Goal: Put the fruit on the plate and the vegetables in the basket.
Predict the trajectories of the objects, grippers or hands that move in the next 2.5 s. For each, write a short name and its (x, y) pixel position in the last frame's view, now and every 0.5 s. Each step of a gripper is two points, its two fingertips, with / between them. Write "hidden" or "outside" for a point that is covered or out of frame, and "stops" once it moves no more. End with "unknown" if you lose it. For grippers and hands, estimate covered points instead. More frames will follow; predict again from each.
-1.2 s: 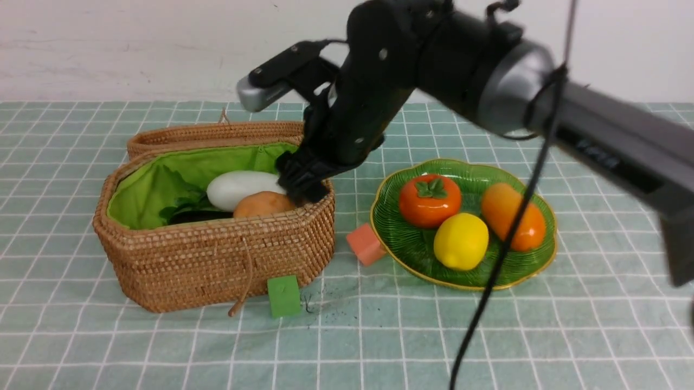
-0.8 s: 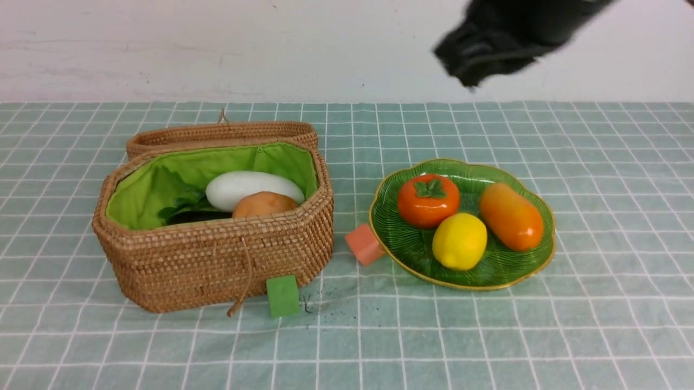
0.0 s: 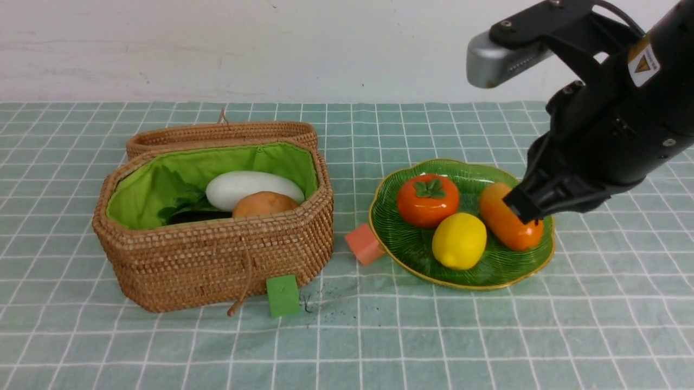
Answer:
robot's right gripper: (521, 204)/(521, 204) outside outside outside stops

